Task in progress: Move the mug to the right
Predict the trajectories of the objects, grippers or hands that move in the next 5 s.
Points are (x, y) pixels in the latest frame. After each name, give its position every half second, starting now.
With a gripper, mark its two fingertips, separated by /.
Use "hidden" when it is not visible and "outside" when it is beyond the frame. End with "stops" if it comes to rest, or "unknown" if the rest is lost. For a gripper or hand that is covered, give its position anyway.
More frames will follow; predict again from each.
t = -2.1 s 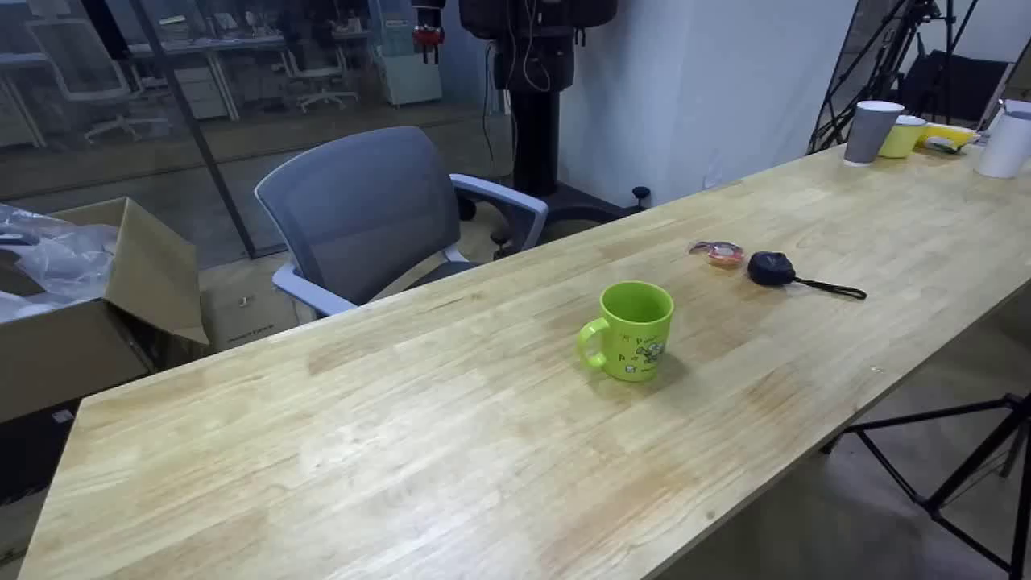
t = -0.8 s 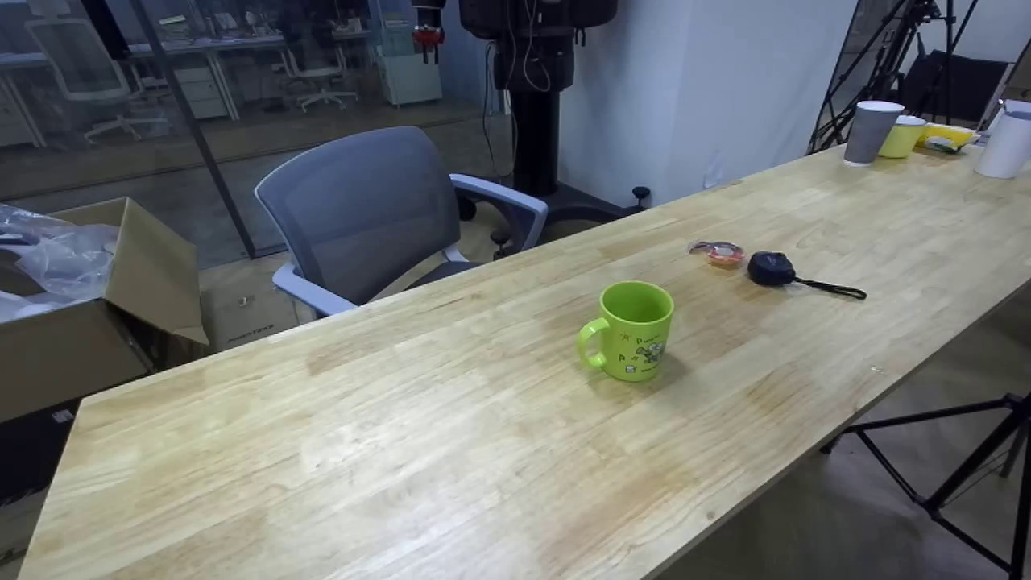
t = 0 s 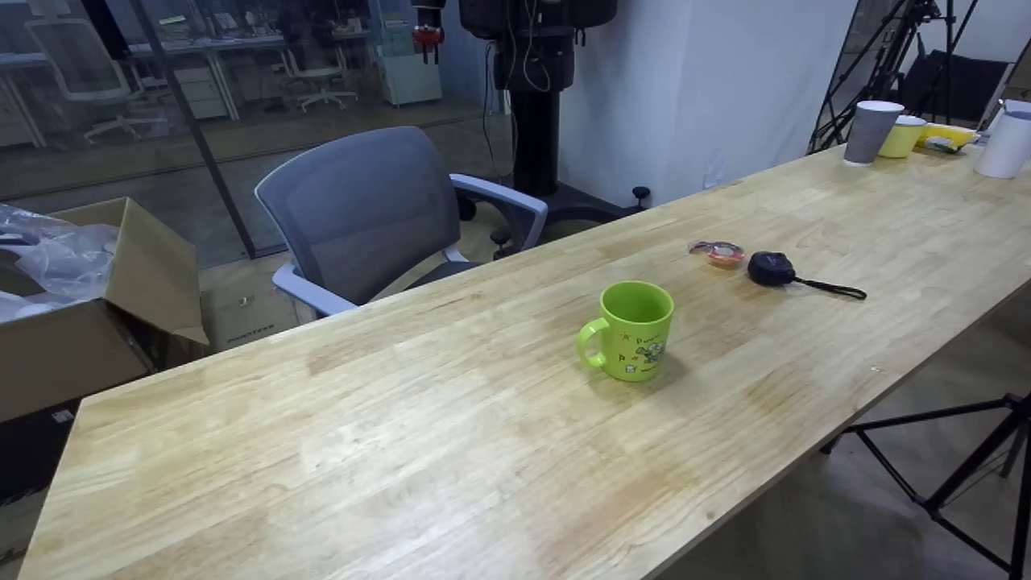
gripper: outside (751, 43)/(656, 42) (725, 99)/(641, 110) (713, 139)/(633, 155) (701, 143)/(626, 158) (699, 141)/(626, 154) (698, 158)/(626, 170) (698, 160)/(626, 172) (698, 161)/(626, 173) (701, 197)/(631, 212) (708, 231)/(641, 246)

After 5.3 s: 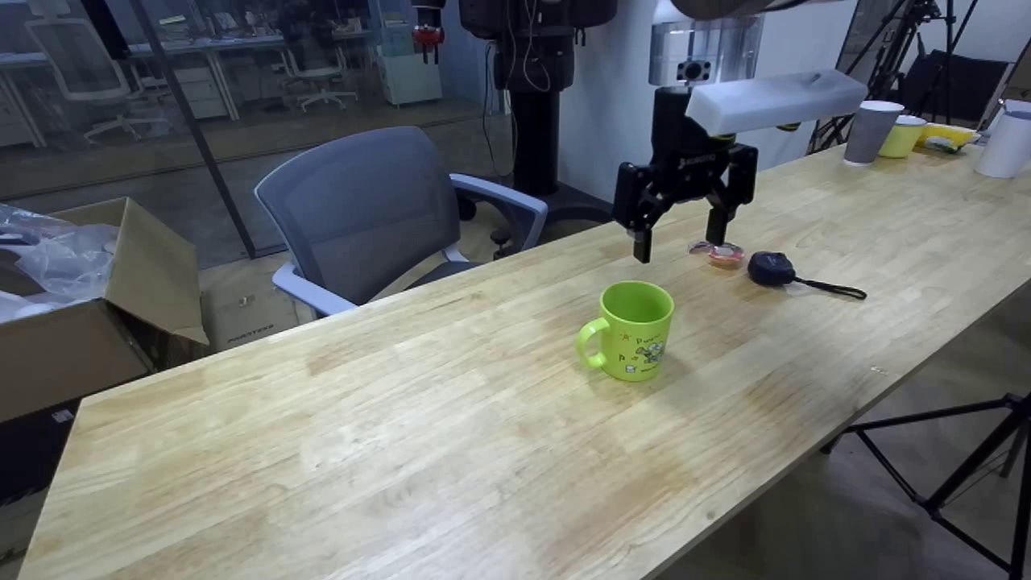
green mug: (630, 330) (630, 330) (630, 330) (630, 330) (630, 330) (627, 327) (634, 322) (636, 317) (618, 303) (591, 281) (595, 273)
gripper: (711, 244)/(645, 260) (715, 262)/(650, 277) (715, 271)/(651, 285) (708, 280)/(646, 295) (710, 285)/(649, 300) (707, 291)/(652, 305) (688, 303)/(664, 309) (677, 305)/(670, 307) (655, 287)/(649, 289) (628, 267)/(621, 268) (629, 261)/(623, 263)

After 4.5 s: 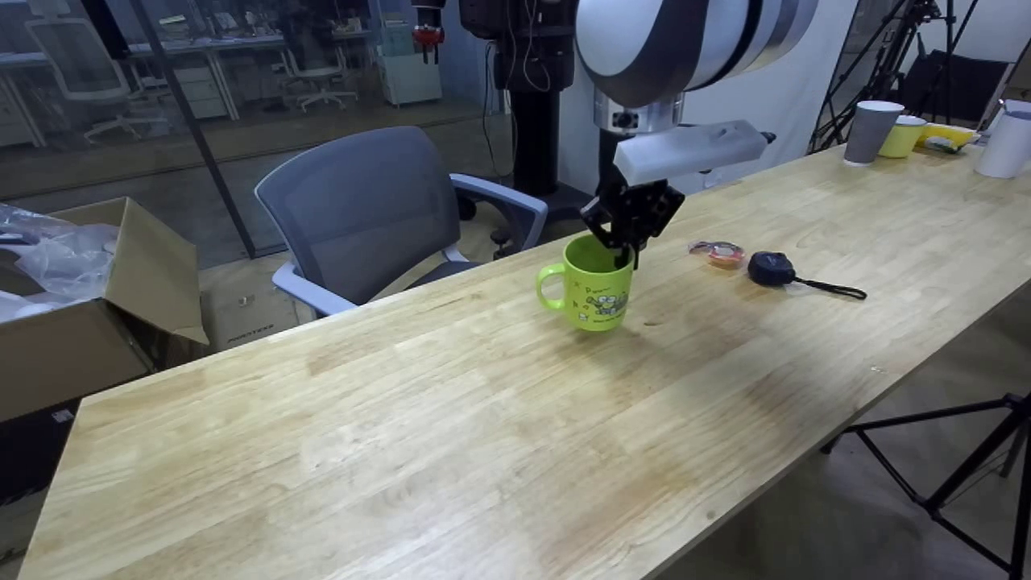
green mug: (591, 282) (593, 274) (627, 266) (662, 258) (692, 256) (710, 264) (723, 272) (737, 280) (737, 283) stops
gripper: (629, 268)/(622, 270) (628, 261)/(621, 263) (664, 254)/(658, 255) (701, 245)/(694, 246) (729, 244)/(722, 245) (754, 256)/(747, 256) (775, 268)/(768, 268) (779, 272)/(772, 272) (776, 275)/(769, 275) (777, 280)/(767, 280) (794, 276)/(749, 276)

